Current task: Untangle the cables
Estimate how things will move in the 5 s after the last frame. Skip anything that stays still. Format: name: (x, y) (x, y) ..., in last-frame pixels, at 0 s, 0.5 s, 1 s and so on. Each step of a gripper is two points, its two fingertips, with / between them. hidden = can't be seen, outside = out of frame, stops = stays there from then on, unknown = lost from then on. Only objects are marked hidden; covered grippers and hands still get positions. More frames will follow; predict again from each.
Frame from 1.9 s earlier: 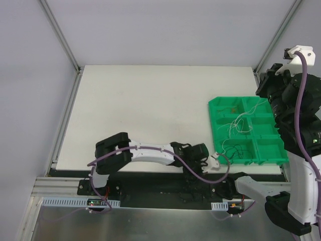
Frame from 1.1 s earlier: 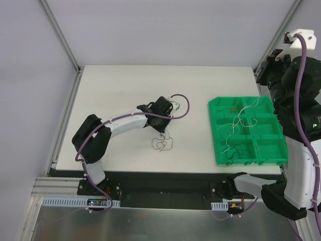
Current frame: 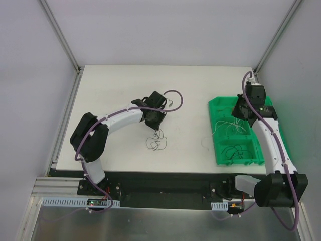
thin black cable: (156, 140) (153, 137) (149, 136) stops
thin white cable: (227, 130) (227, 129) (229, 129) (230, 132) (230, 132) (230, 132) (233, 131) (237, 129) stops
robot's left gripper: (157, 129)/(158, 129) (153, 125)/(154, 125) (147, 125)/(149, 126) (143, 124)/(152, 128) (144, 127)/(153, 130) stops
robot's right gripper: (235, 113)/(235, 113) (224, 122)/(224, 122) (226, 127)/(227, 128) (217, 122)/(232, 123) (195, 136)/(204, 137) (197, 140)/(197, 140) (212, 119)/(212, 119) (226, 128)/(226, 128) (227, 120)/(238, 126) (255, 134)/(267, 148) (259, 142)/(267, 153)

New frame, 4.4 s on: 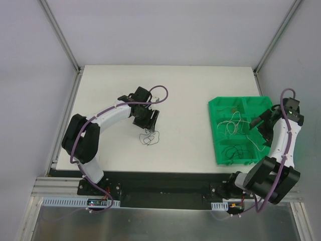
thin black cable: (149, 137) (149, 137) (149, 137) (149, 137) (149, 137) (149, 137) (151, 137) (152, 128) (160, 118) (161, 119) (162, 124)
thin white cable: (238, 129) (238, 129) (238, 129) (235, 124) (230, 124) (231, 125) (230, 129) stops
robot's left gripper: (145, 128)/(154, 131) (145, 129)/(154, 132) (146, 128)/(154, 131) (146, 129)/(155, 132) (146, 129)/(154, 132) (145, 129)/(154, 132) (149, 126)/(150, 126) (150, 121)/(151, 121) (156, 109)/(156, 109) (158, 109)/(158, 109) (159, 114)/(160, 114)
robot's right gripper: (251, 129)/(263, 143) (260, 141)/(269, 153) (262, 146)/(263, 147) (251, 132)/(251, 132) (234, 132)/(234, 132) (235, 122)/(248, 127) (191, 114)/(205, 115) (170, 128)/(182, 128) (170, 121)/(179, 120) (218, 134)/(228, 136) (239, 137)/(245, 142)

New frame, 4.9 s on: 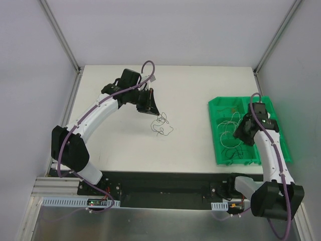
thin black cable: (162, 124) (162, 126) (162, 127) (161, 127) (162, 128) (162, 128) (163, 128) (167, 131) (171, 133) (171, 134) (169, 124)
thin white cable: (230, 130) (230, 130) (229, 126) stops
robot's left gripper: (159, 114)/(160, 114) (160, 115)/(160, 115) (160, 116)/(160, 116) (159, 116)/(160, 116) (160, 117)/(160, 117) (160, 116)/(161, 116) (162, 116)/(162, 116) (163, 116)/(164, 115) (151, 125)/(158, 123) (161, 133)/(166, 132) (150, 125)/(151, 125)
robot's right gripper: (236, 138)/(243, 142) (239, 130)/(242, 132) (239, 122)/(239, 122) (241, 113)/(241, 113) (242, 128)/(243, 128) (224, 112)/(238, 114) (172, 133)/(179, 129) (170, 134)/(170, 134) (174, 135)/(174, 135) (175, 136)/(175, 136) (193, 129)/(193, 129)

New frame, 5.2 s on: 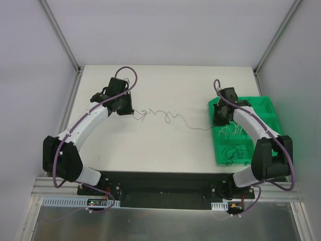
thin black cable: (168, 118) (165, 122) (162, 125) (162, 126) (153, 119) (155, 120) (156, 121) (156, 121) (156, 122) (161, 123) (184, 115)
robot's left gripper: (132, 113)/(133, 113) (89, 123)/(90, 123) (119, 129)/(119, 129) (140, 134)/(148, 132) (125, 125)/(137, 123) (121, 127)/(135, 126) (120, 130)/(135, 130) (119, 132)/(134, 133) stops
robot's right gripper: (214, 125)/(214, 125) (234, 119)/(234, 119) (224, 117)/(224, 117) (184, 123)/(184, 123) (169, 123)/(170, 123) (167, 115)/(180, 119) (153, 114)/(167, 117) (148, 119)/(162, 124) (150, 118)/(162, 122) (162, 123)/(163, 123) (180, 109)/(180, 109)

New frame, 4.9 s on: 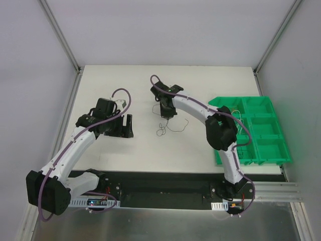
thin black cable: (169, 120) (224, 98) (242, 108) (252, 118) (254, 122) (256, 122) (257, 122) (258, 122) (258, 122) (258, 123) (259, 126)
robot's right gripper: (169, 118)/(169, 118) (234, 99)/(234, 99) (281, 114)/(281, 114) (264, 120)/(264, 120) (253, 126)/(253, 126) (257, 130)/(257, 130) (254, 124)/(264, 130) (257, 103)/(266, 111) (251, 105)/(256, 109) (251, 109)/(251, 109) (256, 116)/(256, 116)

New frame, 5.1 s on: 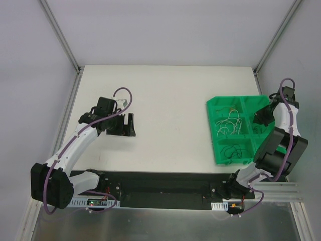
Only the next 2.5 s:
robot's left gripper: (121, 133)/(135, 134) (121, 133)/(135, 135) (121, 133)/(136, 135) (122, 134)/(136, 135) (120, 130)/(134, 129) (121, 125)/(135, 122)
robot's right gripper: (255, 121)/(255, 121) (252, 126)/(252, 126) (256, 117)/(262, 122) (216, 100)/(228, 102) (188, 119)/(202, 117) (193, 125)/(209, 123)

